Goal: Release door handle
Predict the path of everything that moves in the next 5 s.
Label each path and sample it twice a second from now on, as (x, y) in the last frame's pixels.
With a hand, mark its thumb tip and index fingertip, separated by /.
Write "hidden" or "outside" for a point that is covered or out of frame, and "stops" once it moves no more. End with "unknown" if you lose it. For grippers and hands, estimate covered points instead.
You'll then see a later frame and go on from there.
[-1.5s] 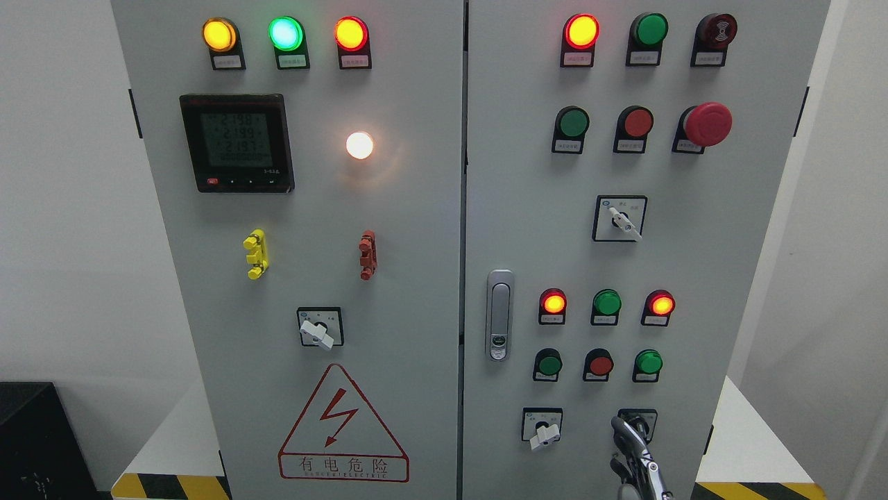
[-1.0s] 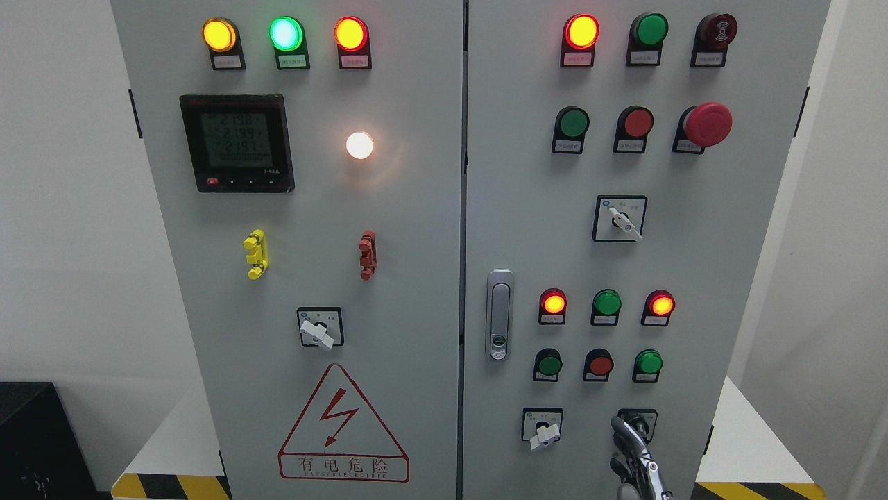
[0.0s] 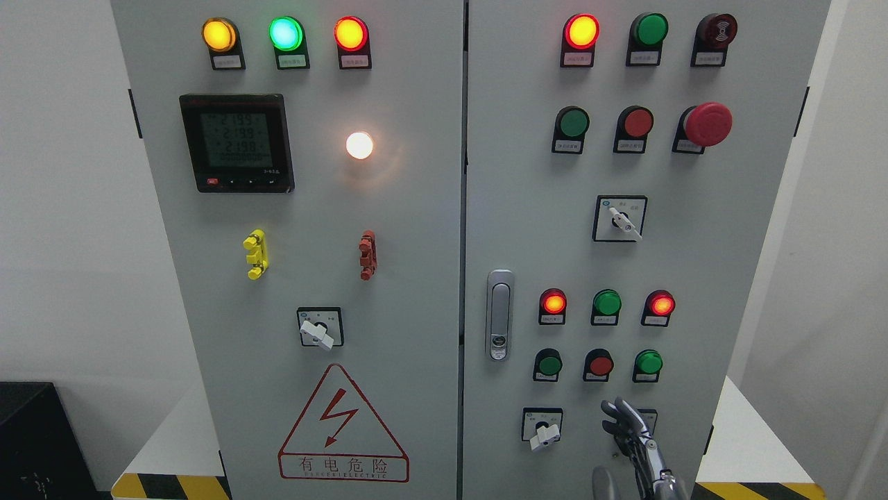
grey five-fingered robot hand: (599, 469)/(604, 403) (579, 454)/(598, 383) (559, 438)/(592, 364) (539, 424)/(582, 347) (520, 417)/(558, 340) (501, 413)/(537, 338) (484, 412)/(519, 339) (472, 411)/(504, 339) (469, 414)/(500, 340) stops

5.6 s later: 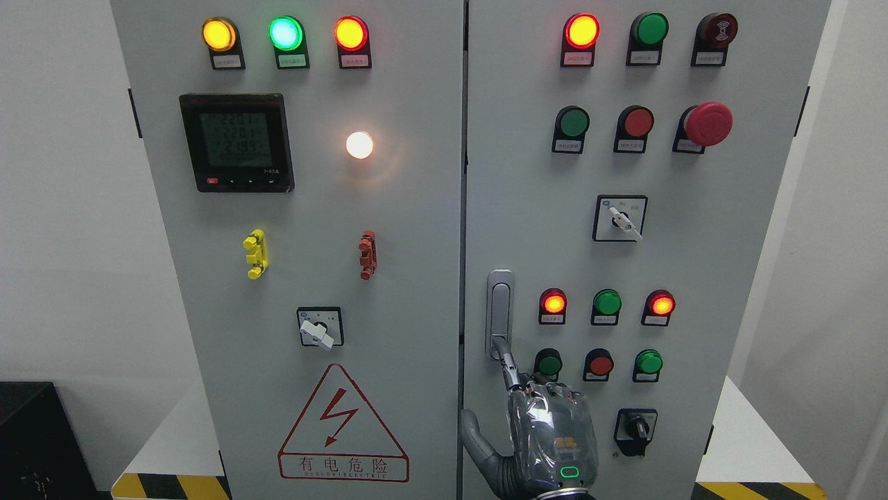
robot's right hand: (489, 414) (490, 415) (490, 416) (492, 419) (492, 420) (491, 421) (491, 423) (490, 429) (489, 433) stops

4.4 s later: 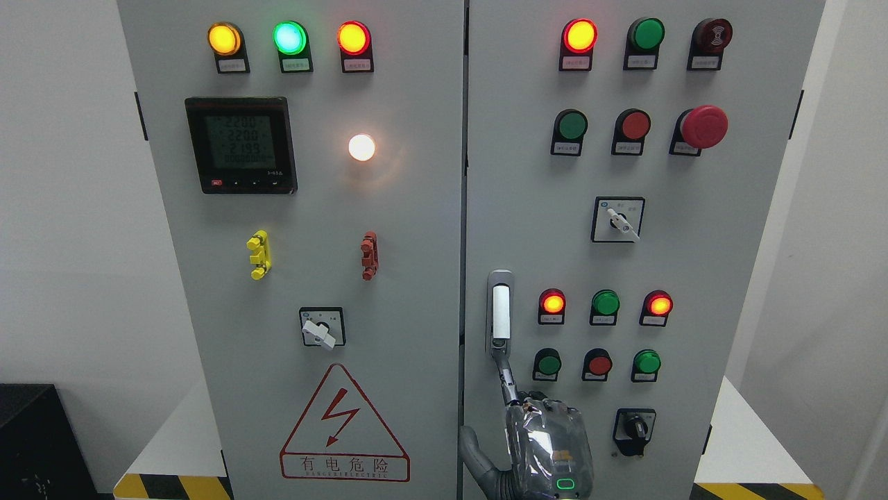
grey five-fingered robot hand: (465, 428)/(498, 350) (465, 427)/(498, 350) (465, 427)/(498, 350) (465, 426)/(498, 350) (465, 426)/(498, 350) (466, 423)/(498, 349) (468, 418)/(499, 345) (469, 413)/(501, 343) (473, 411)/(501, 359) (480, 410)/(506, 387) (478, 407)/(517, 391)

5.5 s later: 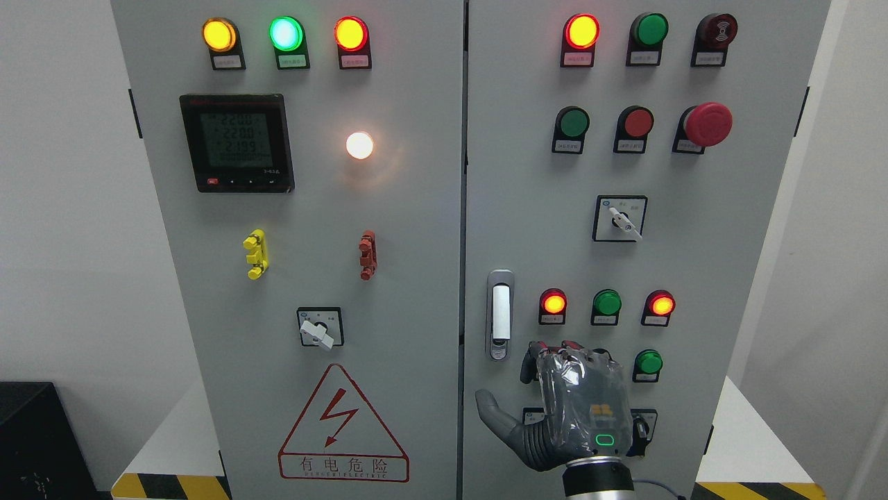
grey five-fingered robot hand: (481, 392)/(526, 379) (484, 368)/(527, 356) (484, 354)/(529, 343) (484, 346)/(528, 337) (486, 342)/(527, 335) (486, 340)/(527, 333) (484, 338)/(529, 332) (484, 336)/(529, 332) (486, 335)/(530, 332) (491, 333)/(533, 336) (493, 333)/(534, 338)

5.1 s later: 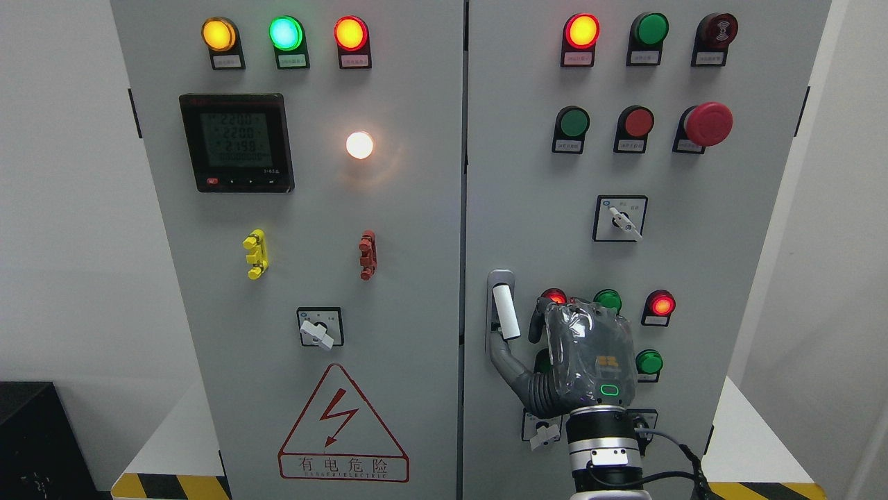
silver door handle lever: (506, 311) (508, 311) (509, 310) (512, 309) (514, 307) (516, 306) (517, 304) (518, 302) stops
grey five-fingered robot hand: (494, 333)/(534, 339) (497, 333)/(537, 340) (504, 332)/(542, 339) (508, 331)/(546, 338) (512, 328)/(551, 336) (518, 327)/(556, 334) (523, 325)/(560, 331) (527, 322)/(563, 327) (530, 317)/(565, 323) (531, 314)/(566, 320) (531, 321)/(564, 329)

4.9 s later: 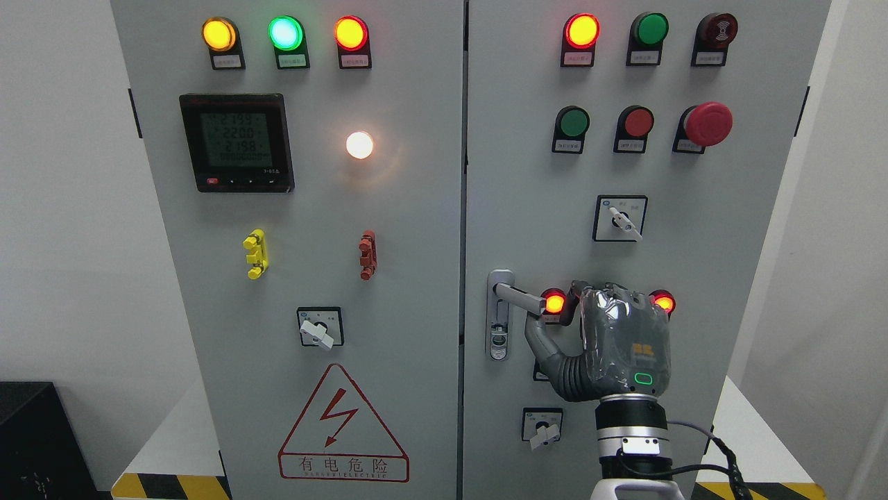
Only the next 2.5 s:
grey five-fingered robot hand: (531, 317)/(565, 324) (530, 343)/(562, 351) (556, 390)/(588, 387) (592, 393)/(628, 346) (609, 376)/(667, 304) (627, 354)/(689, 282)

